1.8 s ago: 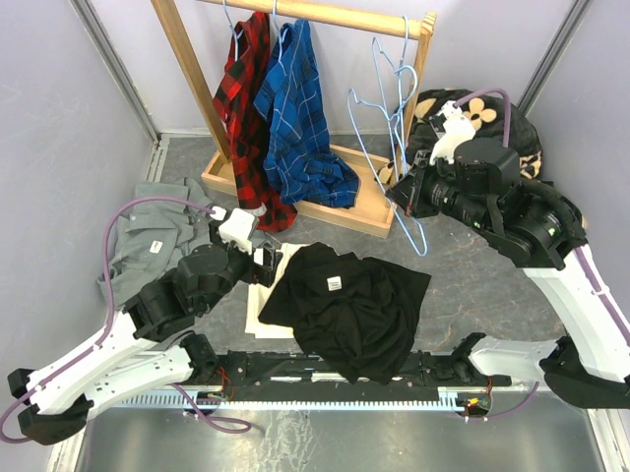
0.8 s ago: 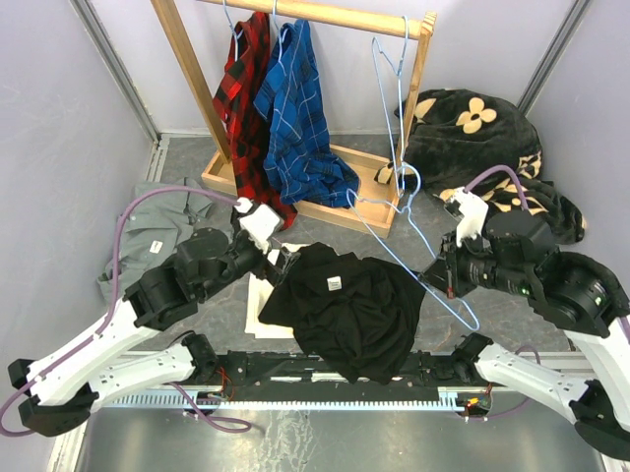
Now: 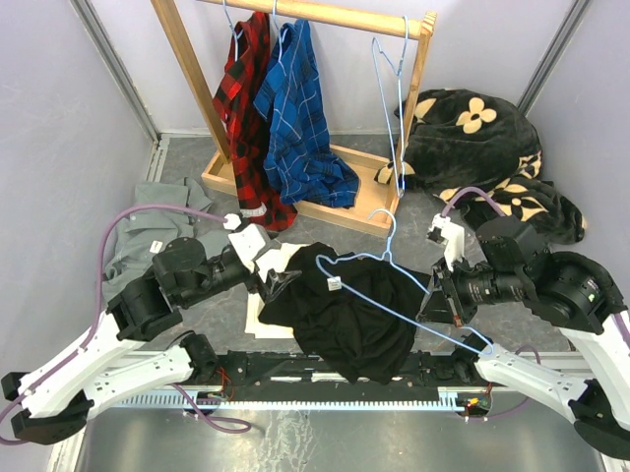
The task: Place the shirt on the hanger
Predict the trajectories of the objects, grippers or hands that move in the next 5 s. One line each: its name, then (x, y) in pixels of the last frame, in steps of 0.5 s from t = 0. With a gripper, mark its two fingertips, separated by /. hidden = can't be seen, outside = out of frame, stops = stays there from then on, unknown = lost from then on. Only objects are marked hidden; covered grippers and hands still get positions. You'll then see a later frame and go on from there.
light blue wire hanger: (398, 285) (373, 289) (362, 285) (360, 285) (358, 279) (357, 274) (359, 273) (371, 269) (393, 269) (409, 270) (413, 269)
robot's left gripper: (281, 235)/(302, 270) (316, 249)/(324, 288) (329, 262)/(329, 262) (326, 266)/(326, 266) (324, 267)/(324, 267) (324, 266)/(324, 266) (323, 262)/(323, 262) (298, 242)/(312, 266) (273, 267)/(297, 274) (266, 279)/(296, 278) (265, 272)/(298, 270)
robot's right gripper: (416, 317)/(416, 317) (394, 323)/(394, 323) (388, 317)/(389, 315) (389, 285)/(398, 269) (380, 271)/(387, 258) (375, 276)/(379, 265) (378, 280)/(378, 280) (387, 277)/(387, 277) (413, 281)/(413, 281) (421, 283)/(421, 283) (427, 280)/(427, 280)

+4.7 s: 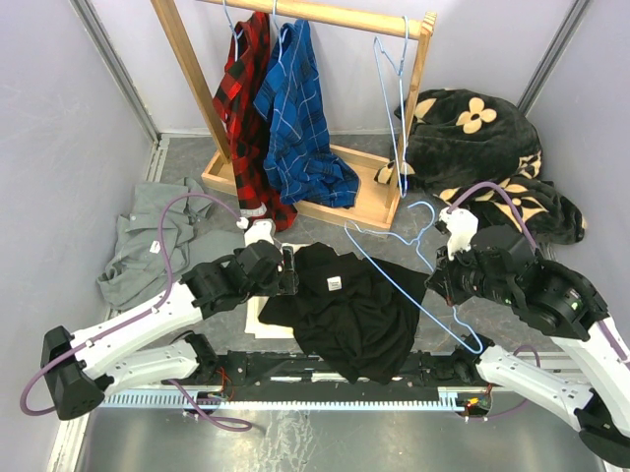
light blue wire hanger: (414, 270) (416, 266) (430, 261) (430, 266) (423, 272) (417, 281) (403, 291) (367, 281) (347, 271) (335, 265) (334, 260)
black shirt: (348, 308) (348, 308) (348, 308) (348, 308) (348, 307) (347, 306) (346, 306) (345, 303) (342, 299) (341, 297) (342, 294)
robot's left gripper: (265, 279)/(296, 278) (267, 270)/(299, 268) (277, 287)/(299, 283) (293, 293)/(298, 292) (294, 287)/(294, 287) (295, 270)/(295, 270) (297, 265)/(297, 265) (300, 260)/(300, 260) (307, 250)/(307, 250) (313, 250)/(313, 250) (331, 257)/(331, 257)
robot's right gripper: (427, 281)/(427, 281) (421, 278)/(421, 278) (441, 272)/(441, 272) (443, 278)/(443, 278) (435, 285)/(435, 285) (444, 290)/(444, 290) (425, 300)/(425, 300) (381, 286)/(381, 286) (352, 283)/(352, 283) (339, 267)/(339, 267) (338, 260)/(338, 260)

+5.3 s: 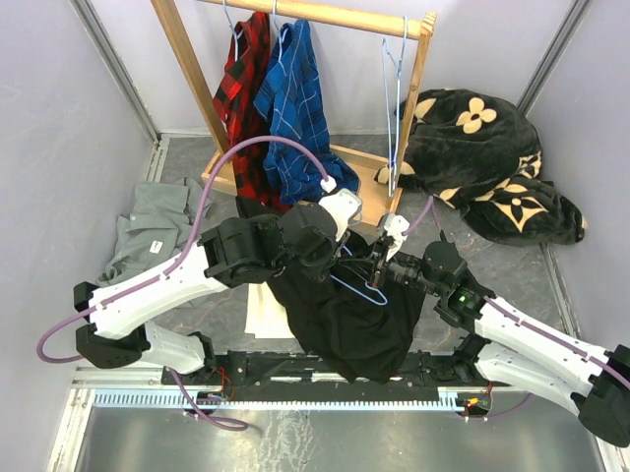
light blue wire hanger: (334, 255) (343, 257) (348, 272) (348, 287) (348, 290) (352, 293) (342, 289) (322, 288) (315, 287) stops
black shirt: (342, 291) (340, 290) (338, 299) (337, 307) (336, 308) (334, 309) (332, 309) (327, 312) stops
robot's left gripper: (325, 252)/(334, 259) (280, 212)/(303, 234) (295, 222)/(306, 254) (312, 255)/(313, 283) (315, 260)/(316, 282) (317, 272)/(317, 277) (310, 275)/(310, 275) (285, 284)/(285, 284) (277, 289)/(277, 289) stops
robot's right gripper: (340, 258)/(340, 258) (348, 253)/(348, 253) (354, 278)/(354, 278) (351, 290)/(351, 290) (352, 298)/(352, 298) (356, 295)/(356, 295) (361, 298)/(363, 274) (385, 273)/(408, 246) (394, 283)/(424, 281) (393, 289)/(426, 290) (396, 294)/(432, 296)

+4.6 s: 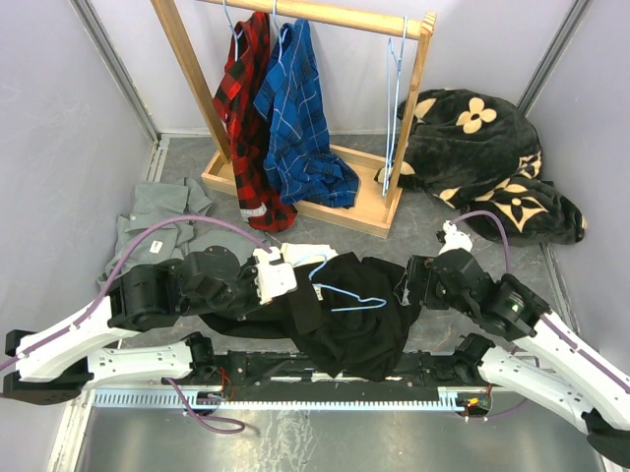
light blue wire hanger: (314, 289) (314, 289) (314, 289) (312, 301) (314, 308) (315, 308) (316, 304) (315, 300) (314, 293) (315, 286) (323, 265)
robot's left gripper: (278, 290)/(278, 290) (278, 292)/(278, 292) (278, 292)/(278, 292) (278, 301)/(278, 301) (280, 308)/(280, 308) (282, 309)/(282, 309) (282, 306)/(282, 306) (279, 300)/(279, 300) (276, 296)/(276, 296) (276, 289)/(276, 289) (288, 270)/(288, 270)
robot's right gripper: (396, 291)/(430, 293) (396, 294)/(432, 296) (382, 290)/(407, 290) (363, 298)/(382, 296) (362, 302)/(375, 295) (352, 311)/(363, 305) (346, 314)/(352, 310) (362, 300)/(362, 300) (386, 298)/(386, 298) (402, 298)/(402, 298) (383, 289)/(383, 289)

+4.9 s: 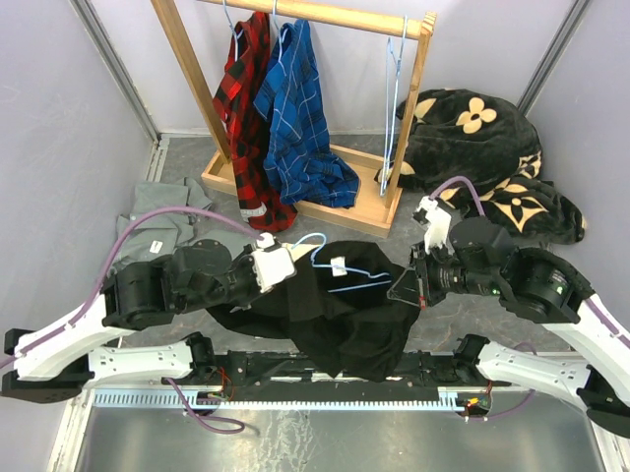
light blue wire hanger: (320, 269) (352, 224) (340, 241) (308, 274) (303, 288) (302, 302) (300, 317) (301, 317) (303, 317) (303, 316) (314, 312)
black shirt: (326, 306) (346, 266) (360, 280) (344, 304) (341, 311) (343, 315) stops
robot's left gripper: (285, 273)/(285, 273) (321, 226)/(321, 226) (304, 234)/(304, 234) (282, 276)/(282, 276) (285, 287)/(285, 287) (290, 299)/(290, 299) (294, 309)/(294, 309) stops
robot's right gripper: (388, 292)/(388, 292) (366, 205)/(366, 205) (367, 232)/(367, 232) (337, 289)/(338, 288) (350, 309)/(366, 281) (396, 291)/(414, 257) (377, 317)/(382, 284) (385, 314)/(391, 277) (373, 334)/(375, 304) (367, 328)/(369, 307) (356, 324)/(357, 314)

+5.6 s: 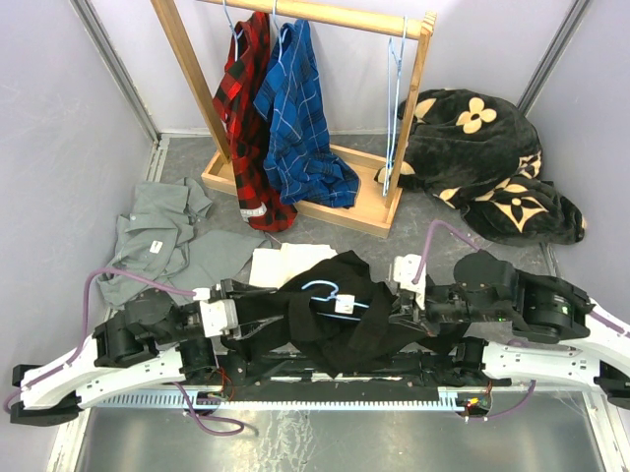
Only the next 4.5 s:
light blue wire hanger: (329, 306) (341, 286) (357, 247) (355, 201) (340, 169) (339, 120) (334, 76) (330, 65) (330, 73) (331, 85)
black shirt: (345, 316) (349, 308) (354, 293) (359, 277) (355, 268) (357, 243) (354, 208) (354, 195) stops
robot's left gripper: (279, 289)/(285, 314) (287, 277)/(295, 320) (267, 266)/(282, 306) (251, 258)/(279, 281) (248, 260)/(278, 278) (246, 266)/(276, 282) stops
robot's right gripper: (381, 316)/(381, 316) (387, 318)/(387, 318) (404, 284)/(404, 284) (392, 243)/(392, 243) (366, 214)/(366, 214) (359, 162)/(359, 162) (341, 110)/(341, 110) (346, 98)/(346, 98) (336, 112)/(345, 112) (321, 152)/(363, 133)

